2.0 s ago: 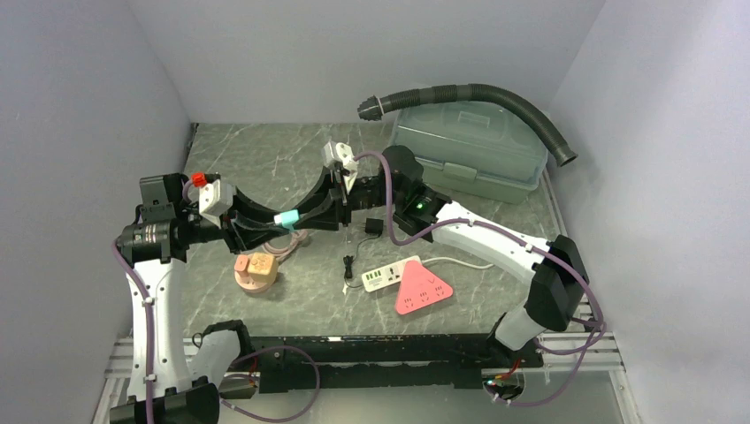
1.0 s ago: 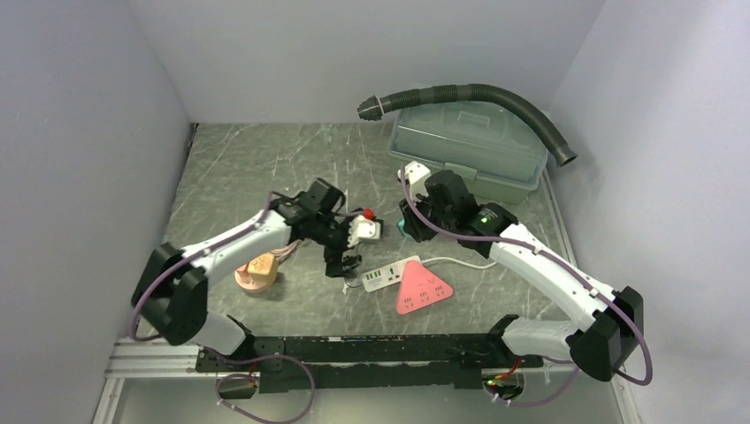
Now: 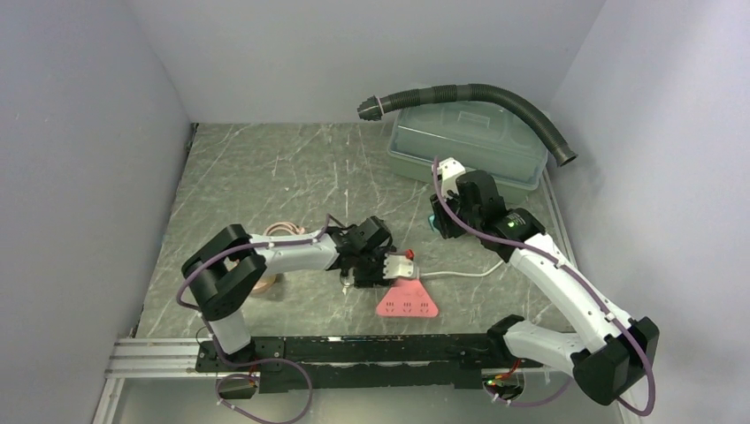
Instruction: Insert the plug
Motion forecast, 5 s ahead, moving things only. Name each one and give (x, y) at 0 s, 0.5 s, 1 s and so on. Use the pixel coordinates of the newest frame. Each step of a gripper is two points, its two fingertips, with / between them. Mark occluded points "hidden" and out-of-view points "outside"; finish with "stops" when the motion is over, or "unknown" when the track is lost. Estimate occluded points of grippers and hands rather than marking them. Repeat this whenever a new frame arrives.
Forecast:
teal plug adapter: (435, 220) (413, 250) (393, 270) (366, 262) (344, 255) (347, 250) (349, 246) (349, 245) (367, 265) (391, 293) hidden
pink triangular power strip: (407, 299) (392, 297) (382, 296) stops
robot's left gripper: (376, 268)/(374, 285) (348, 259)/(346, 291) (315, 225)/(322, 262) (343, 243)/(340, 280) (351, 260)/(350, 269) (355, 254)/(354, 264) (357, 251)/(355, 261) (356, 250)/(355, 260) (354, 230)/(354, 268) (317, 242)/(326, 273) (312, 246)/(321, 275)
robot's right gripper: (436, 222)/(445, 218) (408, 246)/(414, 239) (400, 274)/(404, 265) (353, 259)/(356, 248) (346, 262)/(348, 251) (355, 262)/(359, 246) (348, 249)/(349, 242) (348, 250)/(349, 241) (359, 257)/(361, 248) (384, 291)/(386, 283) (396, 303)/(397, 295)

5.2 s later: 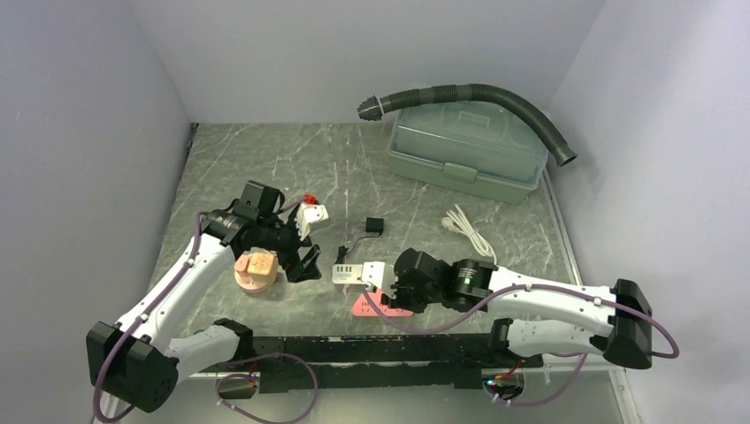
robot's left gripper: (312, 246)/(321, 275) (312, 245)/(321, 274) (312, 245)/(321, 274) (317, 246)/(325, 270) (328, 251)/(334, 271) (333, 251)/(338, 269) (339, 257)/(342, 271) (342, 264)/(344, 273) stops

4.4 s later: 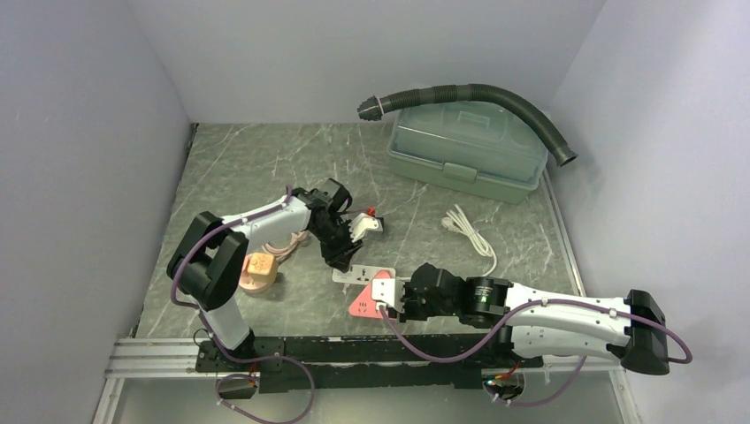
pink triangular power strip: (379, 299) (379, 299) (378, 299) (373, 296) (360, 279) stops
white power strip: (363, 275) (364, 275) (364, 275) (361, 272) (349, 257) stops
robot's left gripper: (345, 264)/(346, 271) (347, 265)/(348, 271) (348, 265)/(348, 271) (342, 257)/(343, 261) (327, 239)/(328, 245) (329, 233)/(332, 252) (328, 233)/(332, 253) (334, 237)/(337, 258) (334, 238)/(337, 258) (333, 240)/(338, 262) (321, 236)/(327, 266)
robot's right gripper: (393, 307)/(393, 299) (395, 308)/(396, 299) (394, 309)/(394, 301) (383, 309)/(384, 300) (378, 306)/(378, 297) (371, 288)/(372, 280) stops

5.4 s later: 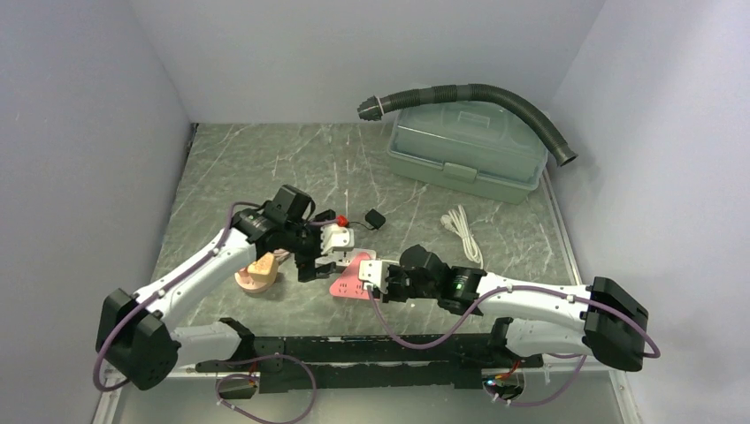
robot's left gripper: (328, 241)/(328, 275) (338, 245)/(339, 275) (341, 246)/(342, 276) (349, 243)/(347, 272) (346, 253)/(342, 277) (346, 258)/(340, 279) (344, 260)/(339, 278) (343, 260)/(338, 277) (342, 261)/(338, 276) (337, 262)/(333, 277) (335, 266)/(331, 281)
robot's right gripper: (372, 289)/(373, 281) (370, 291)/(371, 283) (369, 292)/(370, 283) (359, 293)/(360, 284) (357, 294)/(358, 285) (355, 295)/(356, 286) (354, 294)/(355, 286) (350, 296)/(352, 288) (347, 296)/(350, 289) (343, 301)/(349, 288) (356, 317)/(370, 283)

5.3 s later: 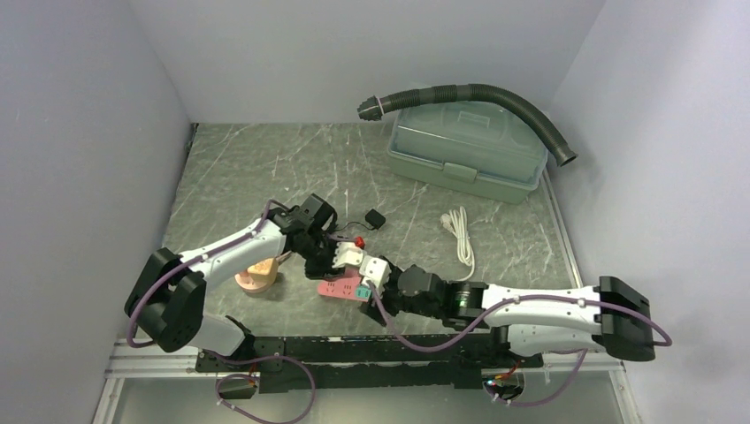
robot's left gripper: (336, 266)/(333, 280) (338, 264)/(336, 277) (339, 266)/(337, 278) (339, 267)/(337, 278) (338, 268)/(337, 277) (339, 258)/(338, 281) (326, 212)/(333, 242) (297, 187)/(314, 215) (282, 182)/(302, 207) stops
robot's right gripper: (359, 305)/(370, 278) (368, 294)/(368, 294) (362, 292)/(362, 292) (361, 295)/(361, 295) (356, 294)/(356, 294) (360, 287)/(364, 278) (349, 234)/(375, 204) (365, 217)/(386, 203) (366, 217)/(379, 207) (368, 215)/(377, 209) (368, 218)/(376, 213)

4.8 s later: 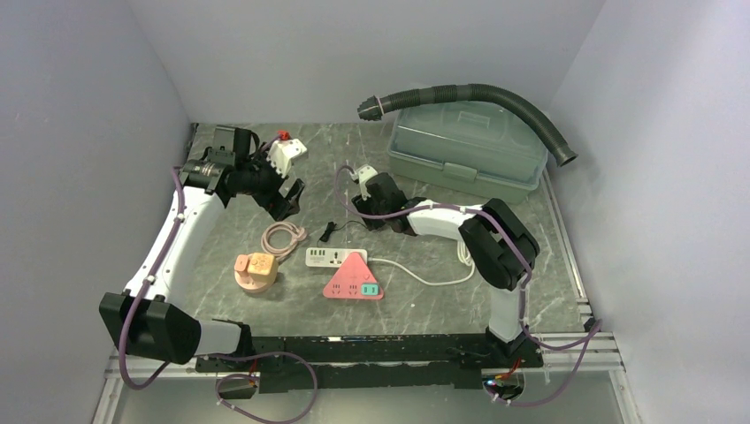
black corded power adapter: (374, 219) (370, 210) (341, 196) (318, 192) (304, 194) (302, 203) (312, 214) (319, 214) (320, 211) (323, 217) (328, 226)
robot's left gripper: (279, 184)/(299, 209) (279, 182)/(300, 208) (285, 158)/(301, 195) (288, 187)/(300, 231) (291, 197)/(304, 236) (299, 212)/(299, 213) (306, 217)/(306, 217) (310, 210)/(310, 210) (310, 209)/(310, 209) (310, 209)/(310, 209) (301, 198)/(315, 224)
robot's right gripper: (366, 218)/(378, 210) (366, 216)/(374, 211) (338, 178)/(346, 169) (314, 195)/(321, 184) (301, 191)/(311, 181) (300, 198)/(310, 189) (310, 207)/(340, 180) (327, 220)/(349, 185) (318, 236)/(332, 202) (313, 228)/(321, 207) (323, 227)/(326, 218)

